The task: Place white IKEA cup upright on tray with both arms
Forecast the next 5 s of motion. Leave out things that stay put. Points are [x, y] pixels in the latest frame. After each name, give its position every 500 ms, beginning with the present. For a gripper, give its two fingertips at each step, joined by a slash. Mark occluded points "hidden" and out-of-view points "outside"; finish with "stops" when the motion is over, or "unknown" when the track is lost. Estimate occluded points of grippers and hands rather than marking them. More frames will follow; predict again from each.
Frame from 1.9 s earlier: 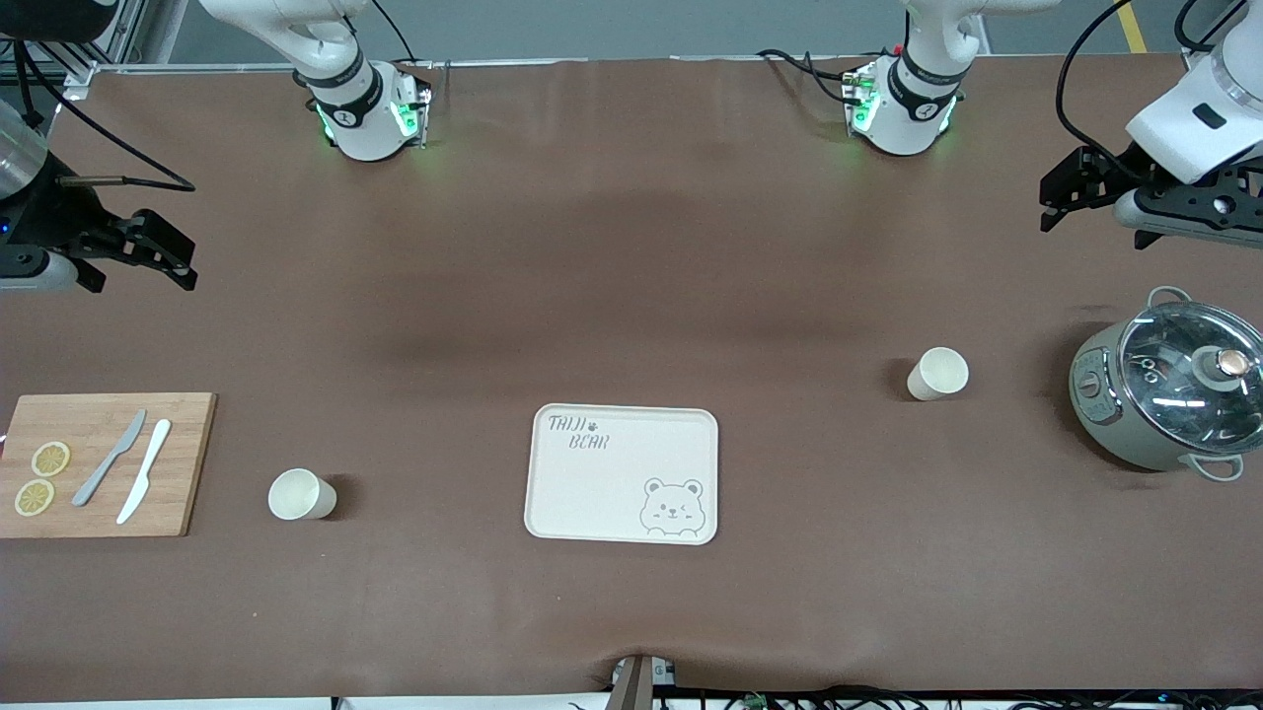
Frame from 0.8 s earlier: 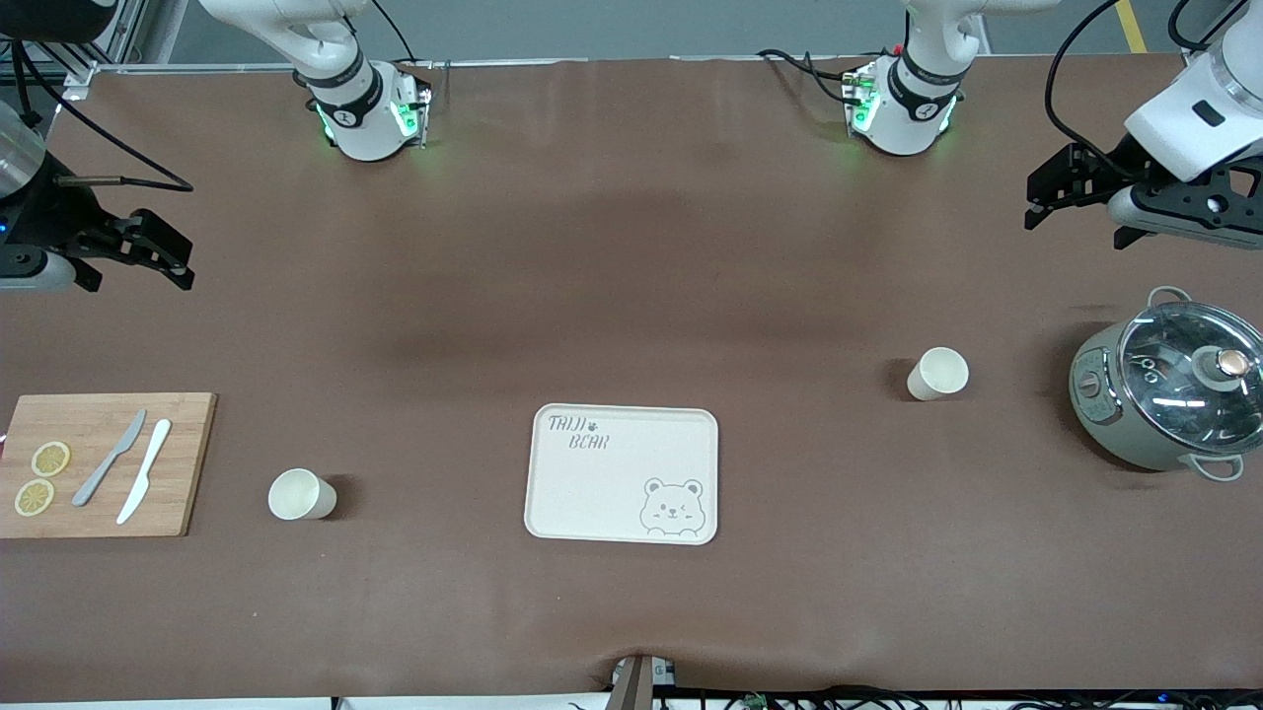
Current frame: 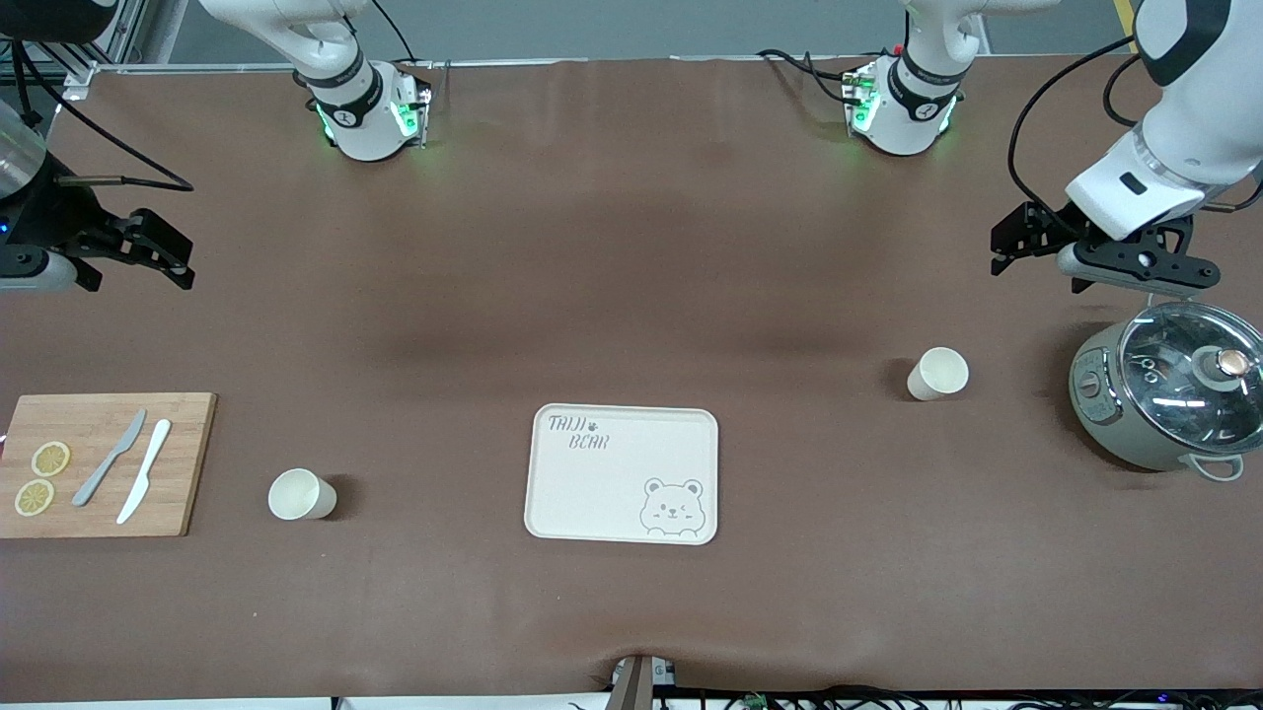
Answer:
white cup: [937, 373] [937, 373] [937, 373] [937, 373] [939, 374] [942, 375] [944, 376] [947, 380] [910, 383] [859, 387] [803, 396]
robot's left gripper: [996, 272]/[1070, 288] [988, 292]/[1056, 307] [971, 312]/[1032, 326] [958, 349]/[1015, 363] [946, 366]/[1000, 380] [951, 376]/[993, 386] [969, 383]/[977, 385] [970, 385]/[974, 386] [941, 397]/[943, 397] [882, 393]/[885, 393] [821, 399]/[824, 399]
robot's right gripper: [104, 285]/[188, 283] [96, 317]/[181, 309] [93, 393]/[172, 383] [142, 452]/[212, 442] [165, 481]/[232, 471] [209, 508]/[270, 499] [216, 513]/[277, 503] [229, 513]/[288, 501] [244, 495]/[300, 481] [256, 493]/[311, 479] [247, 501]/[303, 487]

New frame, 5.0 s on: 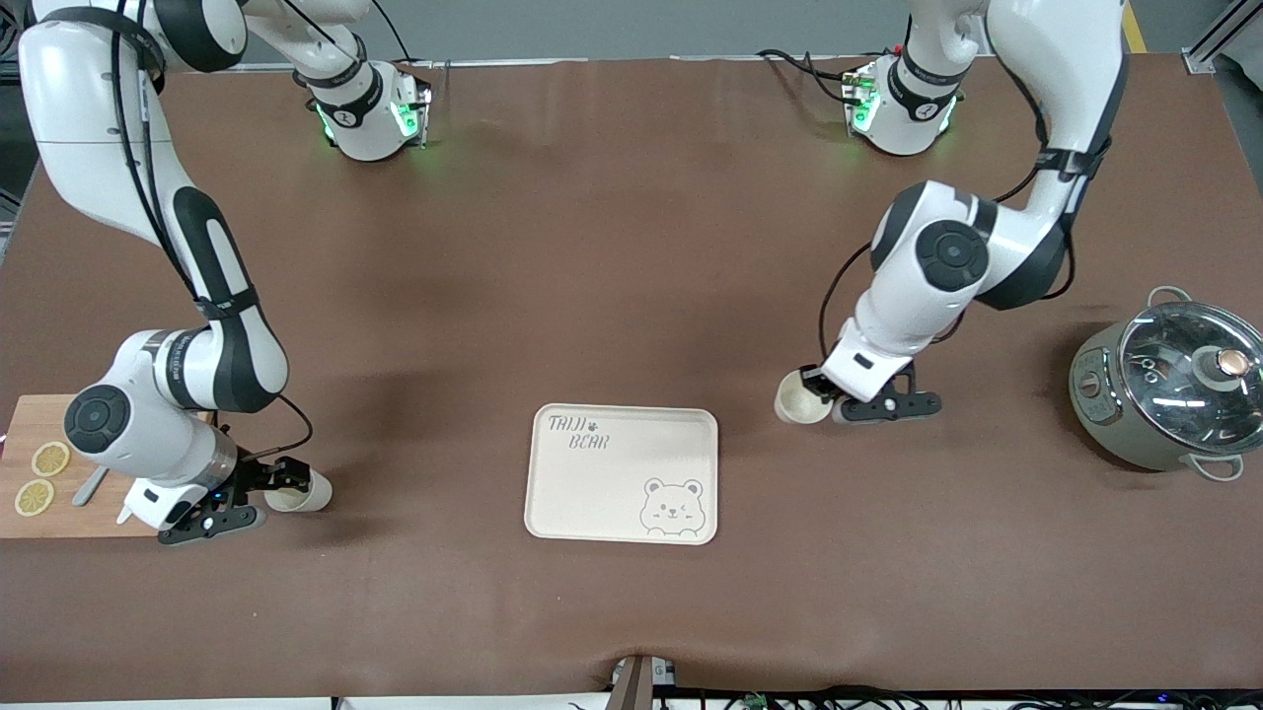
white cup: [803, 396] [751, 416] [711, 432] [691, 442] [685, 454] stops
white cup: [298, 489] [298, 488] [298, 487] [298, 487] [298, 489] [298, 491] [315, 488] [332, 485] [385, 477] [466, 465] [498, 464]
robot's left gripper: [821, 399]/[824, 399] [762, 419]/[764, 418] [729, 434]/[732, 434] [707, 441]/[709, 440] [706, 455]/[709, 454] [704, 458]/[707, 458] [697, 462]/[721, 458] [683, 461]/[737, 454] [711, 442]/[769, 435] [788, 421]/[856, 420] [904, 416]/[979, 424]
robot's right gripper: [247, 501]/[303, 487] [240, 502]/[295, 487] [242, 502]/[298, 487] [259, 502]/[293, 493] [277, 499]/[280, 498] [278, 500]/[280, 500] [293, 501]/[295, 500] [297, 493]/[300, 493] [363, 481]/[365, 481] [445, 464]/[448, 464] [492, 462]/[494, 463]

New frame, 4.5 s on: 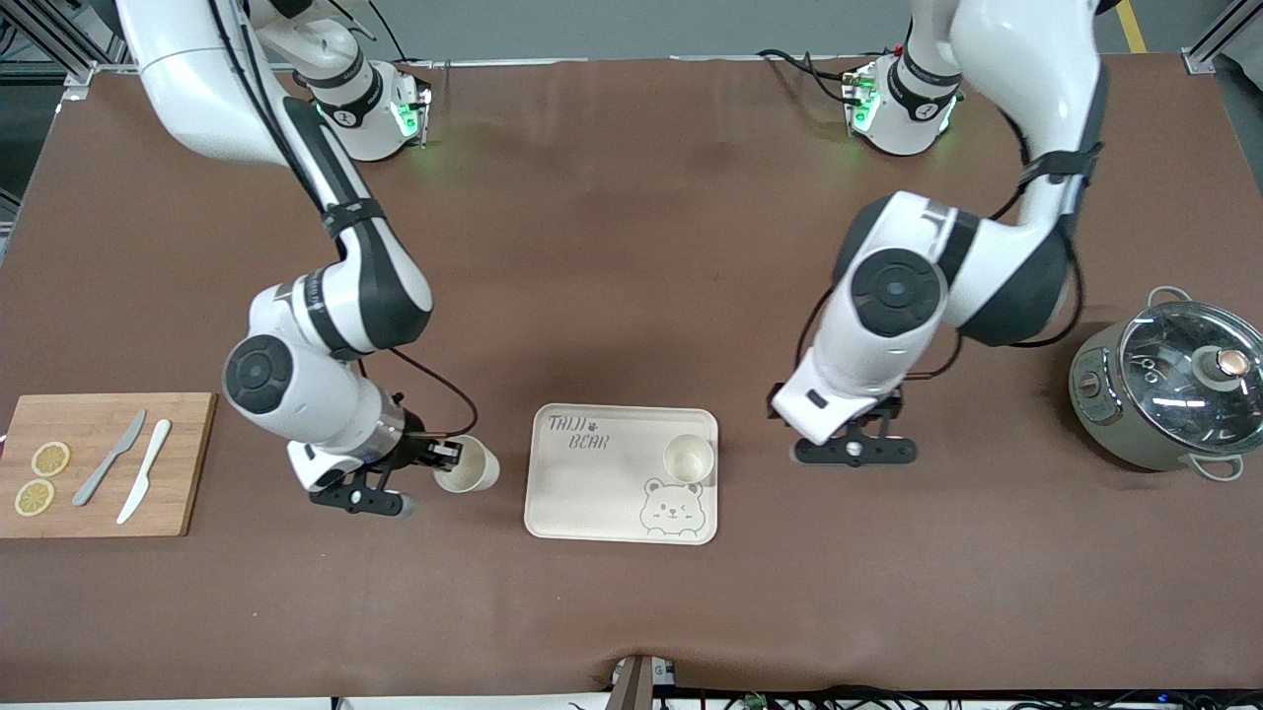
white cup: [466, 465] [498, 464] [530, 463] [562, 461] [573, 462] [583, 463] stops
robot's left gripper: [788, 421]/[856, 420] [904, 416]/[979, 424] [969, 382]/[1049, 389] [997, 322]/[1079, 331] [1012, 294]/[1097, 302] [1020, 268]/[1104, 279] [1062, 249]/[1150, 260] stops
robot's right gripper: [445, 464]/[448, 464] [492, 462]/[494, 463] [527, 461]/[530, 462] [547, 460]/[550, 461] [565, 459]/[566, 460] [567, 460]/[569, 461] [558, 458]/[578, 463] [537, 454]/[587, 466] [538, 456]/[588, 468] [527, 446]/[581, 459] [452, 395]/[516, 409]

